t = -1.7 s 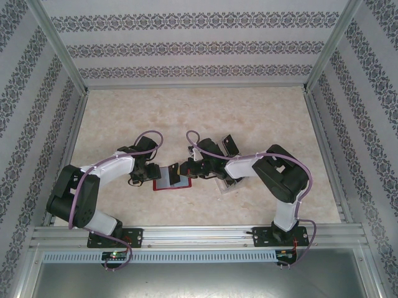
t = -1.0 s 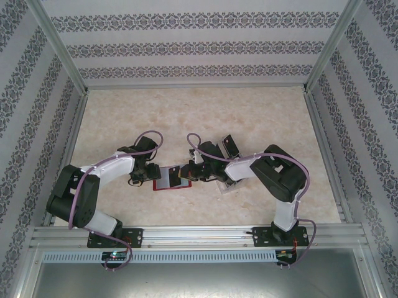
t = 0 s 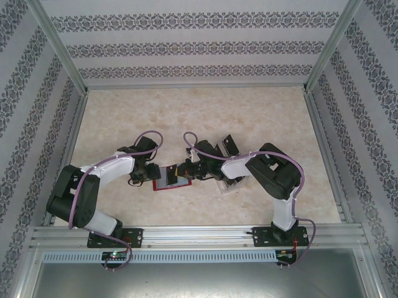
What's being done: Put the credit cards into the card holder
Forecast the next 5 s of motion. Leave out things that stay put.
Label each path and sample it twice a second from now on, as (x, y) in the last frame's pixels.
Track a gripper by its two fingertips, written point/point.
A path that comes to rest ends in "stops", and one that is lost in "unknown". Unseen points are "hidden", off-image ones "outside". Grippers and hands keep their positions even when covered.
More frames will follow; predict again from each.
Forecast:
robot's left gripper: (143, 180)/(156, 177) (143, 180)/(156, 177) (142, 180)/(156, 177) (142, 180)/(156, 177) (143, 174)/(157, 171) (140, 171)/(154, 167) (137, 177)/(152, 174) (138, 183)/(153, 181) stops
robot's right gripper: (176, 174)/(176, 175) (176, 175)/(176, 175) (176, 177)/(176, 177) (174, 177)/(174, 177) (174, 177)/(179, 178) (170, 177)/(179, 178) (172, 181)/(181, 180) (172, 181)/(181, 180) (168, 182)/(177, 181) (170, 181)/(179, 180) (171, 181)/(181, 180)

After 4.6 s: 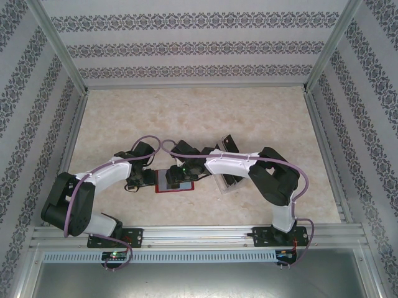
black credit card: (173, 179) (173, 179) (172, 179) (170, 179) (170, 179) (169, 179) (169, 179) (169, 179) (168, 179) (166, 180) (165, 180)

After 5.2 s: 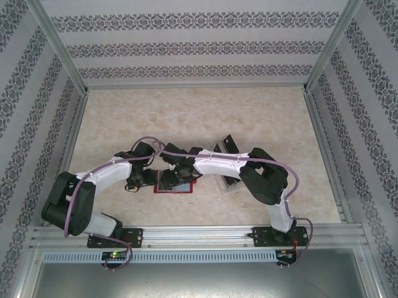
robot's left gripper: (138, 185)/(153, 183) (138, 185)/(153, 182) (138, 185)/(153, 183) (138, 185)/(153, 183) (138, 186)/(152, 183) (138, 185)/(153, 182) (139, 181)/(155, 178) (142, 184)/(157, 180) (142, 184)/(157, 180) (141, 185)/(156, 179) (129, 176)/(142, 166)
robot's right gripper: (166, 185)/(176, 182) (163, 183)/(172, 180) (165, 182)/(175, 180) (164, 182)/(173, 180) (161, 182)/(170, 180) (168, 177)/(177, 175) (178, 183)/(188, 182) (175, 182)/(184, 181) (169, 181)/(178, 180) (163, 179)/(172, 179) (159, 178)/(167, 177)

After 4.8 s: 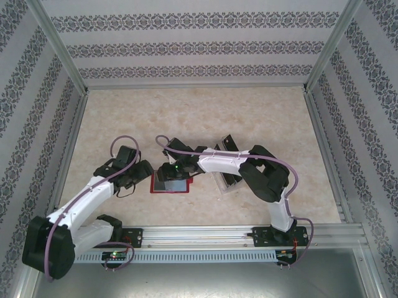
robot's left gripper: (134, 178)/(148, 170) (130, 179)/(142, 168) (133, 172)/(145, 161) (139, 180)/(151, 171) (141, 184)/(154, 177) (134, 183)/(151, 178) (134, 187)/(151, 182) (134, 185)/(150, 178) (128, 174)/(144, 165) (128, 170)/(143, 160) (123, 165)/(138, 154)
robot's right gripper: (161, 179)/(169, 178) (153, 178)/(162, 177) (159, 178)/(169, 177) (173, 175)/(183, 174) (173, 179)/(183, 178) (172, 179)/(182, 178) (167, 179)/(177, 178) (161, 179)/(171, 178) (154, 180)/(164, 179) (147, 180)/(157, 178) (141, 174)/(151, 173)

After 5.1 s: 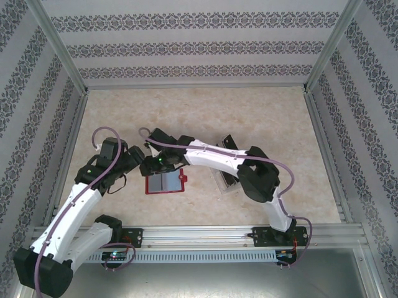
black credit card: (219, 155) (219, 155) (219, 155) (219, 155) (219, 155) (219, 155) (219, 155) (219, 154) (219, 153) (214, 150) (193, 156)
robot's left gripper: (123, 165)/(139, 154) (129, 181)/(146, 172) (133, 183)/(150, 177) stops
robot's right gripper: (144, 173)/(154, 171) (189, 157)/(200, 157) (218, 151)/(225, 150) (217, 150)/(222, 148) (217, 151)/(222, 150) (217, 152)/(222, 150) (219, 151)/(222, 150) (219, 151)/(221, 151) (220, 151)/(220, 151) (219, 144)/(219, 144) (195, 154)/(195, 154)

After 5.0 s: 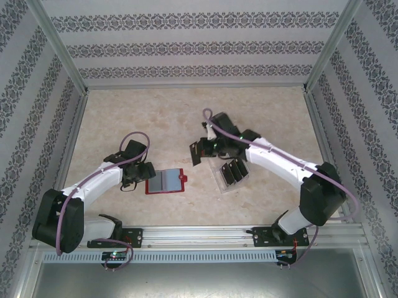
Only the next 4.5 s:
black credit card: (195, 154) (171, 175) (169, 175) (167, 177) (166, 180) stops
robot's left gripper: (133, 180)/(150, 174) (130, 184)/(148, 178) (130, 187)/(147, 181) stops
robot's right gripper: (198, 150)/(198, 150) (173, 173)/(173, 173) (170, 172)/(170, 172) (171, 174)/(172, 174) (169, 177)/(170, 178) (169, 179)/(170, 179) (172, 181)/(172, 181) stops

